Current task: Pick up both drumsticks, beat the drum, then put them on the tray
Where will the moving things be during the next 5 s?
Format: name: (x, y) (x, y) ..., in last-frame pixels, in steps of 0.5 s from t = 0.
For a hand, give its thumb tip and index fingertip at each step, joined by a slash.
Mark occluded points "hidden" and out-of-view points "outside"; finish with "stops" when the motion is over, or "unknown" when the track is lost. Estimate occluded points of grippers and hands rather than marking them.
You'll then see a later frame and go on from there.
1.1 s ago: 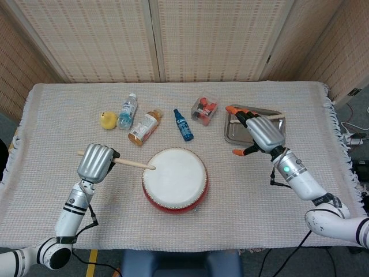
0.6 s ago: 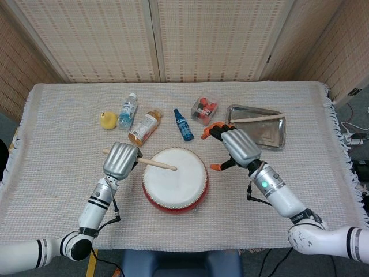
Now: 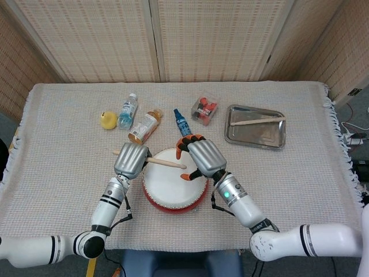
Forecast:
wooden drumstick: (149, 160) (154, 161) (157, 161) (157, 162) (156, 162) (155, 161) (154, 160) (156, 159) (160, 156) (165, 156) (176, 156)
left robot hand: (146, 160)/(149, 155) (151, 162)/(154, 156) (154, 163)/(157, 157) (155, 163)/(157, 157) (155, 163)/(157, 157) (154, 162)/(159, 153) (154, 160)/(161, 147) (153, 159)/(163, 140) (149, 157)/(161, 131) (143, 155)/(155, 128) (128, 150)/(139, 122)
right robot hand: (181, 176)/(178, 158) (175, 172)/(174, 156) (171, 170)/(171, 159) (169, 169)/(170, 161) (167, 169)/(169, 162) (167, 168)/(168, 161) (167, 165)/(169, 158) (168, 162)/(170, 156) (172, 160)/(174, 154) (179, 159)/(182, 154) (194, 160)/(197, 154)

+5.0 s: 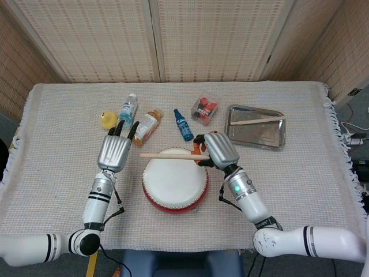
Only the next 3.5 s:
wooden drumstick: (176, 156) (208, 150) (241, 138) (258, 131) stops
left robot hand: (127, 150)/(138, 122) (111, 149)/(121, 119) (104, 154)/(113, 122) (98, 155)/(106, 123) (95, 156)/(101, 123) (93, 155)/(98, 122) (88, 155)/(92, 121) (82, 155)/(85, 121)
right robot hand: (195, 160)/(198, 154) (227, 156)/(230, 149) (259, 146)/(262, 139) (273, 140)/(277, 134) (271, 139)/(276, 131) (269, 139)/(276, 121) (271, 141)/(280, 112) (277, 144)/(280, 114)

